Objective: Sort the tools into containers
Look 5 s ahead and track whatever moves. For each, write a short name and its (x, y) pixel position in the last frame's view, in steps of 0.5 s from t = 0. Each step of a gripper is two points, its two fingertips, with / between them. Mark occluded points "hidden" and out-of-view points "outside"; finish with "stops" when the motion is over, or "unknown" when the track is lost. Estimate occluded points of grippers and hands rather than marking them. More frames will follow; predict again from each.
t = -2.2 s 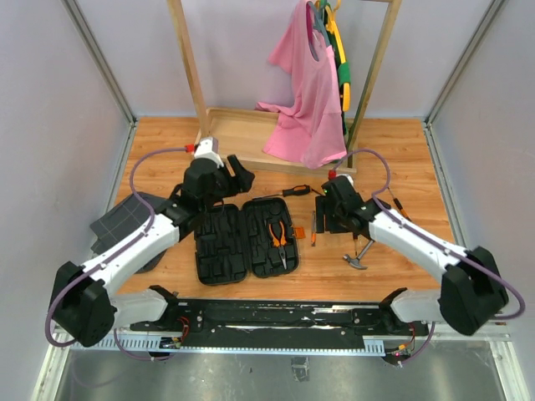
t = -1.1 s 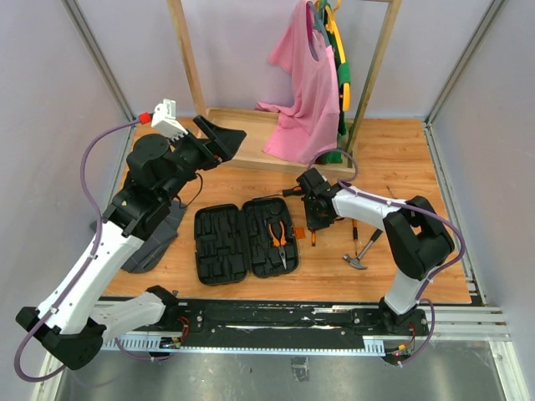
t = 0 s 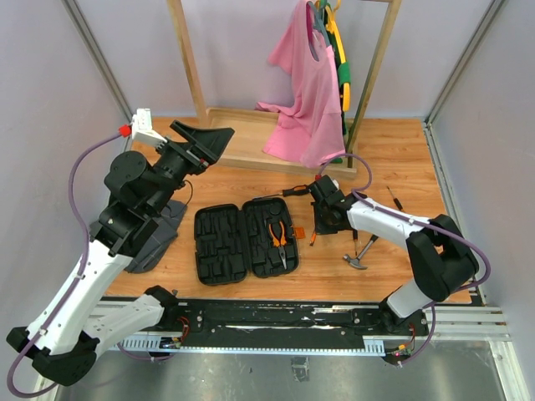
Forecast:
orange and silver utility knife: (316, 228) (316, 228) (316, 228) (313, 228) (315, 231) (312, 225) (292, 223) (273, 230) (253, 236) stops
robot's left gripper: (215, 139)/(230, 127) (213, 138)/(228, 125) (216, 159)/(235, 148) (214, 168)/(235, 156) (205, 177)/(226, 166) (202, 192)/(223, 181) (204, 197)/(224, 187) stops
robot's right gripper: (320, 232)/(321, 232) (318, 232)/(322, 232) (312, 236)/(321, 236) (310, 239)/(319, 238) (316, 239)/(318, 239) (319, 232)/(321, 232) (285, 229)/(287, 229) (256, 240)/(258, 240) (254, 244)/(256, 244) (250, 246)/(258, 245) (252, 236)/(255, 235)

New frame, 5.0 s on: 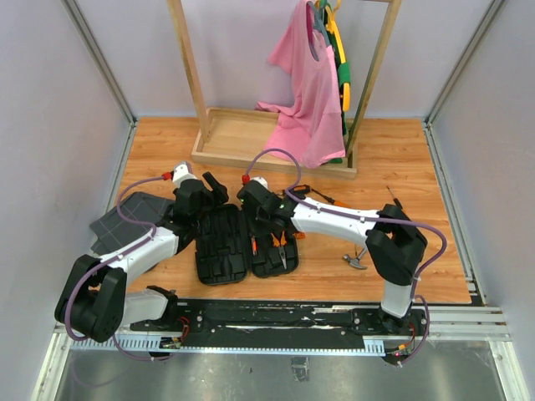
robot's right gripper: (250, 233)/(252, 232) (251, 233)/(253, 232) (252, 235)/(253, 235) (251, 235)/(252, 235) (251, 235)/(252, 235) (246, 227)/(250, 226) (274, 221)/(281, 219) (314, 224)/(325, 221) (331, 222)/(347, 219) (332, 211)/(349, 206) (333, 204)/(349, 199)

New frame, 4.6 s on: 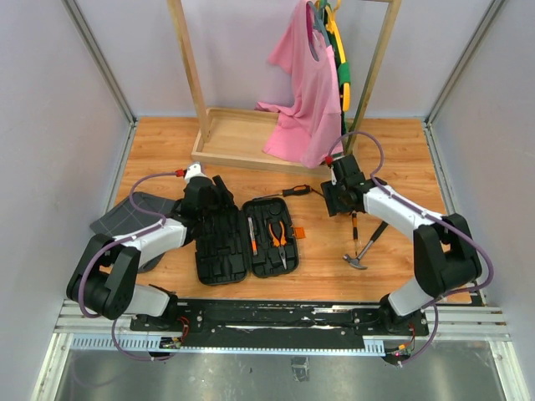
claw hammer with black handle: (368, 245) (368, 245) (368, 245) (368, 245) (368, 245) (370, 247) (370, 245) (357, 241) (334, 240) (313, 233) (287, 231)
robot's left gripper: (213, 201)/(231, 194) (213, 200)/(231, 194) (213, 199)/(231, 193) (213, 199)/(231, 192) (213, 199)/(231, 192) (212, 198)/(230, 191) (213, 194)/(231, 187) (221, 191)/(238, 187) stops
robot's right gripper: (332, 210)/(349, 206) (333, 204)/(350, 199) (361, 208)/(380, 212) (374, 222)/(391, 233) (373, 232)/(382, 238) (379, 234)/(382, 236) (379, 231)/(382, 233) (362, 226)/(365, 227) (334, 228)/(337, 228) (310, 217)/(314, 216) (278, 213)/(282, 212)

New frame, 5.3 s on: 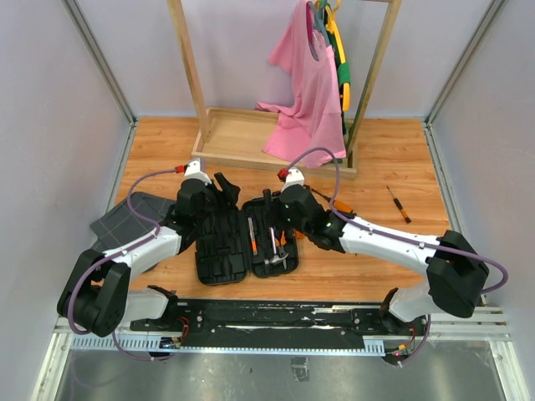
claw hammer with black handle: (272, 230) (268, 235) (267, 240) (266, 242) stops
robot's left gripper: (221, 191)/(238, 187) (221, 191)/(238, 187) (220, 191)/(238, 187) (220, 192)/(237, 187) (220, 192)/(237, 187) (221, 193)/(238, 188) (225, 194)/(242, 191) (232, 195)/(247, 193) stops
robot's right gripper: (267, 215)/(271, 214) (260, 221)/(263, 220) (261, 226)/(264, 225) (260, 228)/(264, 227) (259, 229)/(266, 228) (263, 224)/(267, 223) (271, 247)/(274, 245) (266, 254)/(267, 253) stops

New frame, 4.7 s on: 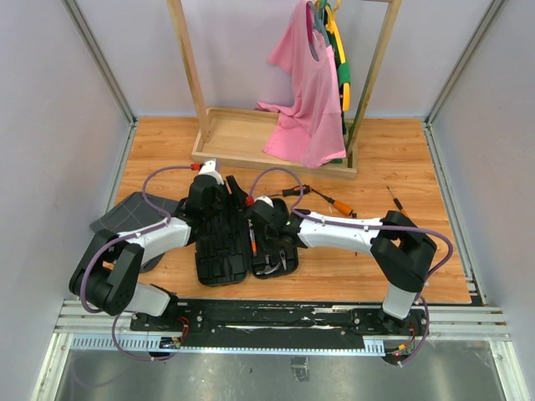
robot's right gripper: (265, 252)/(265, 252) (265, 249)/(268, 248) (260, 234)/(261, 234) (264, 239)/(265, 238) (262, 241)/(263, 240) (263, 242)/(264, 242) (264, 248)/(265, 247) (262, 245)/(266, 243) (273, 229)/(284, 223) (325, 223)/(345, 219) (347, 229)/(367, 229)

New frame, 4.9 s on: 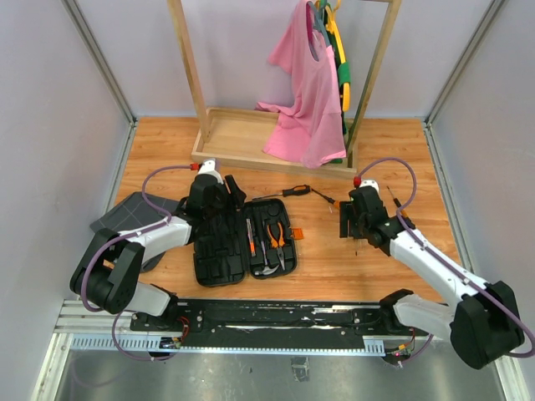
small orange and black screwdriver: (355, 233) (355, 233) (355, 233) (356, 229) (356, 223) (339, 219) (306, 224) (264, 216) (241, 213) (236, 214) (231, 213)
robot's left gripper: (230, 197)/(245, 194) (230, 197)/(245, 194) (230, 197)/(245, 194) (230, 197)/(245, 194) (230, 197)/(245, 195) (229, 192)/(244, 189) (226, 195)/(241, 192) (228, 196)/(243, 194) (235, 201)/(247, 200) stops
robot's right gripper: (344, 228)/(366, 228) (347, 235)/(363, 236) (350, 230)/(360, 231) (353, 232)/(357, 232) (356, 219)/(359, 219) (337, 215)/(340, 215) (303, 221)/(305, 221) (255, 212)/(257, 211) (238, 210)/(240, 210) (236, 213)/(237, 212) (235, 214)/(240, 212)

